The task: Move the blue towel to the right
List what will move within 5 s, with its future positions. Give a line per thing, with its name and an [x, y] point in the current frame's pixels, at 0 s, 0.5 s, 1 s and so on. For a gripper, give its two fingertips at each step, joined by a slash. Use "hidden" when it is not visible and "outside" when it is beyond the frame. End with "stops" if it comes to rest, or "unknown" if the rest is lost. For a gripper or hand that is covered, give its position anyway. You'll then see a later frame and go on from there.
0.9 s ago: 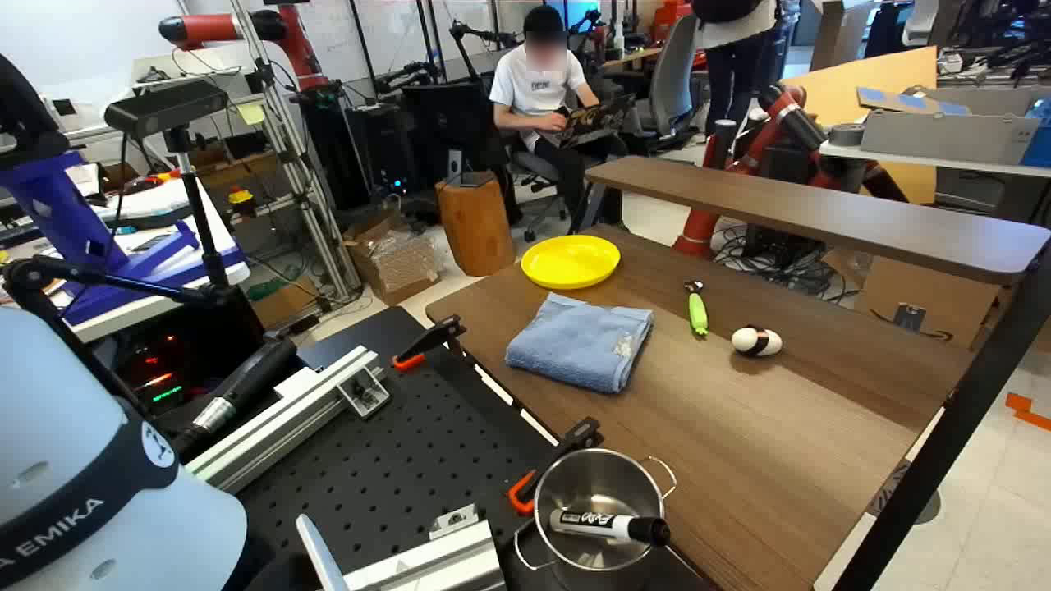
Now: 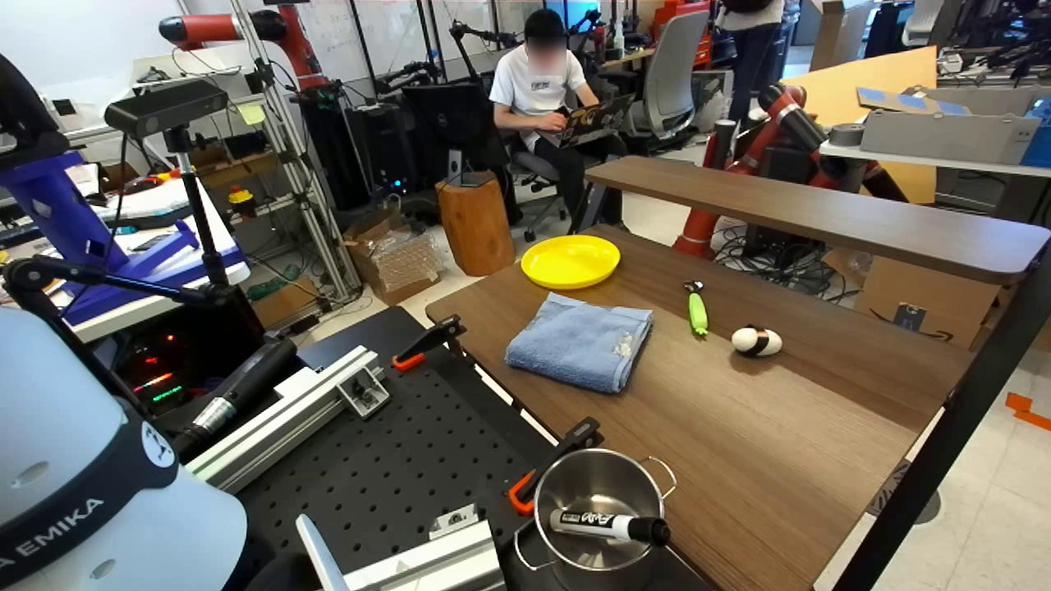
gripper: outside outside outside outside [513, 129]/[460, 108] [552, 201]/[501, 181] [576, 247]/[527, 226] [591, 277]/[545, 255] [591, 323]/[546, 301] [605, 344]/[558, 322] [617, 353]/[570, 331]

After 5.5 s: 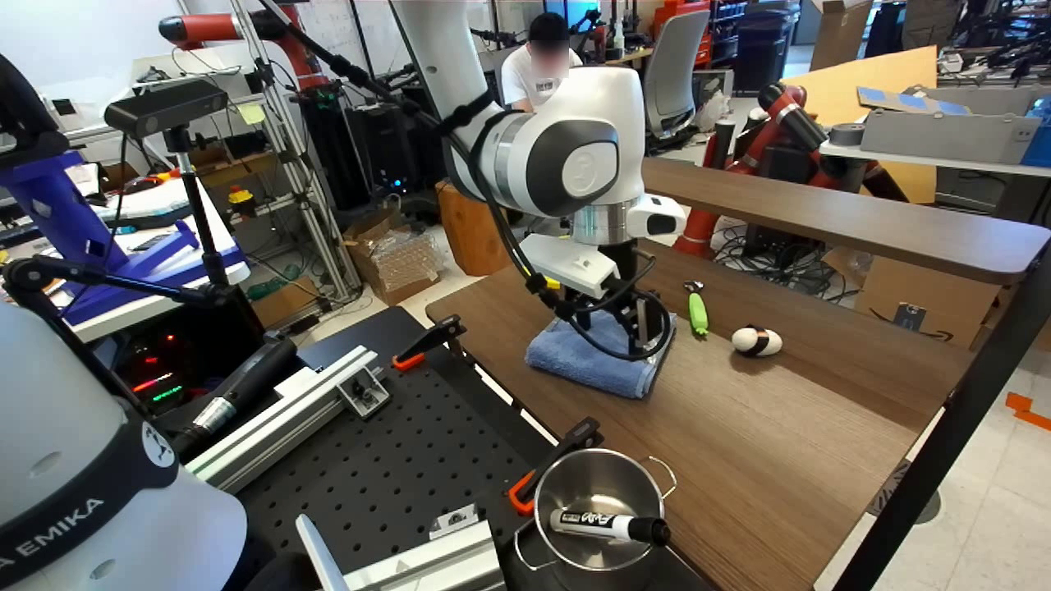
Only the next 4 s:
blue towel: [601, 348] [624, 363] [651, 378] [685, 400] [723, 425] [746, 438] stops
gripper: [634, 356]/[586, 332] [656, 369]/[607, 342] [687, 390]/[636, 356] [712, 424]/[662, 378] [752, 466]/[702, 404] [772, 484]/[725, 412] [778, 467]/[726, 394] [788, 418]/[729, 346] [780, 406]/[718, 333]

